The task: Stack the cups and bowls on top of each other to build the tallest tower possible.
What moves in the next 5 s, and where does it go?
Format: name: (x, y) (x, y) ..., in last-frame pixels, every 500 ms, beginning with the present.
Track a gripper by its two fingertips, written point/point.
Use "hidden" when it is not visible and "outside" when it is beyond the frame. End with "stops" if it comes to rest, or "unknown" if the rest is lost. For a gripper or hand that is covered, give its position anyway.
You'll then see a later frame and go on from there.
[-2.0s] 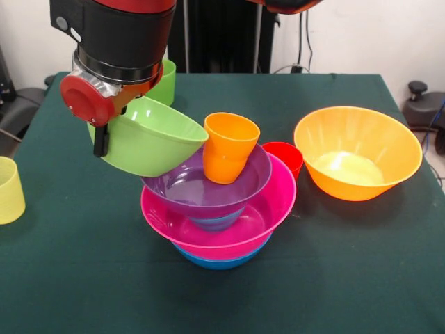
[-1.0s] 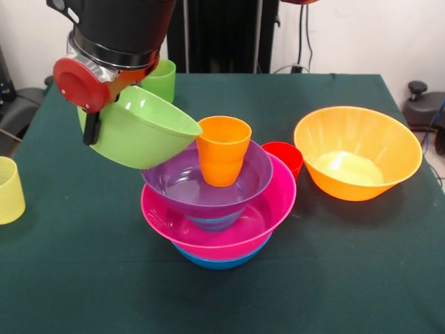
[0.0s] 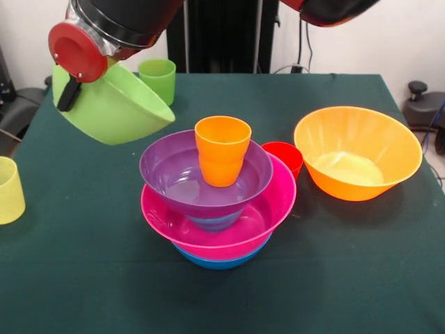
light green bowl: (111, 103) (96, 97) (96, 93) (108, 92) (127, 94) (148, 106) (181, 117) (196, 110) (186, 101) (177, 112) (180, 121)
robot gripper: (63, 109)/(72, 104) (53, 106)/(62, 101) (56, 101)/(64, 98) (69, 96)/(77, 94) (86, 88)/(93, 87) (109, 97)/(116, 97) (150, 110)/(156, 109) (169, 99)/(175, 100) (160, 84)/(166, 86) (150, 90)/(156, 92) (154, 99)/(160, 101)

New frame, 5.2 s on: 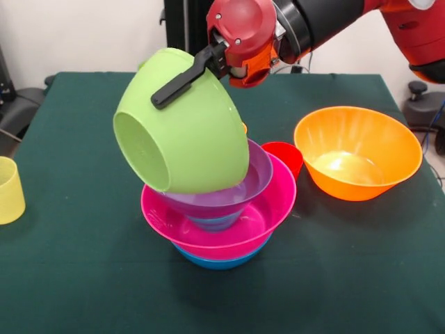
light green bowl: (181, 125) (196, 127) (195, 135) (185, 139) (175, 129) (195, 133) (205, 136) (207, 146) (212, 147) (199, 172) (188, 192)
orange cup: (218, 149) hidden hidden hidden (218, 149) hidden hidden hidden hidden (202, 122) (202, 122)
purple bowl: (207, 174) (207, 174) (207, 174) (207, 174) (207, 174) (207, 174) (207, 174) (206, 174) (205, 174) (203, 165) (202, 158)
robot gripper: (156, 102)/(162, 105) (170, 102)/(176, 105) (168, 108)/(174, 110) (153, 107)/(160, 110) (138, 93)/(146, 96) (160, 100)/(168, 104) (173, 107)/(180, 110) (170, 122)/(196, 127) (164, 90)/(208, 102) outside outside

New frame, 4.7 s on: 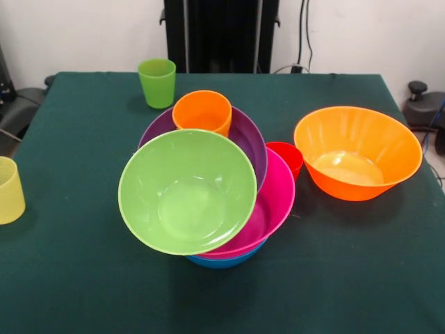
robot gripper: outside outside outside (144, 5)/(169, 10) (141, 20)/(164, 27) (143, 43)/(164, 46) (138, 54)/(159, 49) (127, 57)/(148, 47) (128, 68)/(149, 57) (129, 74)/(150, 62) (129, 67)/(149, 52)

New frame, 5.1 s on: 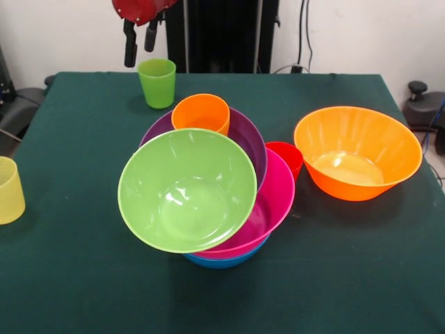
robot gripper: (129, 65)/(149, 50) (138, 77)/(156, 60) (145, 85)/(163, 68) (145, 87)/(163, 69) (143, 87)/(160, 69) (140, 89)/(158, 71) (139, 91)/(157, 72) (141, 94)/(158, 76) (142, 102)/(157, 83) (143, 106)/(155, 85) (144, 105)/(155, 83)

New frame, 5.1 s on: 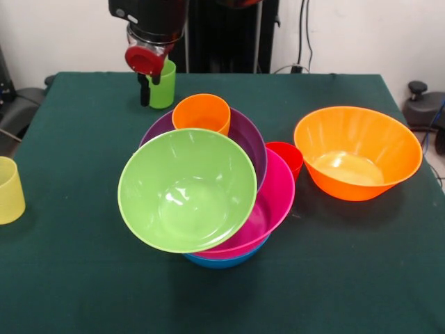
robot gripper: (145, 104)/(156, 83) (147, 100)/(159, 79) (149, 101)/(158, 79) (147, 96)/(155, 75) (144, 90)/(152, 68) (146, 86)/(155, 66) (151, 101)/(162, 83) (148, 102)/(160, 83) (144, 91)/(156, 73) (139, 74)/(152, 58) (138, 74)/(151, 58)

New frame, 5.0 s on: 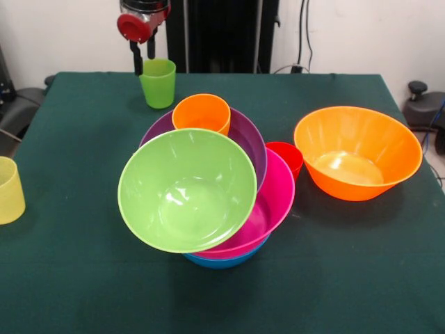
robot gripper: (138, 74)/(151, 58) (139, 83)/(151, 68) (140, 88)/(153, 72) (140, 88)/(153, 72) (142, 93)/(154, 77) (141, 92)/(154, 77) (143, 90)/(155, 74) (147, 86)/(158, 70) (149, 84)/(161, 69) (150, 87)/(162, 71) (150, 90)/(162, 74)

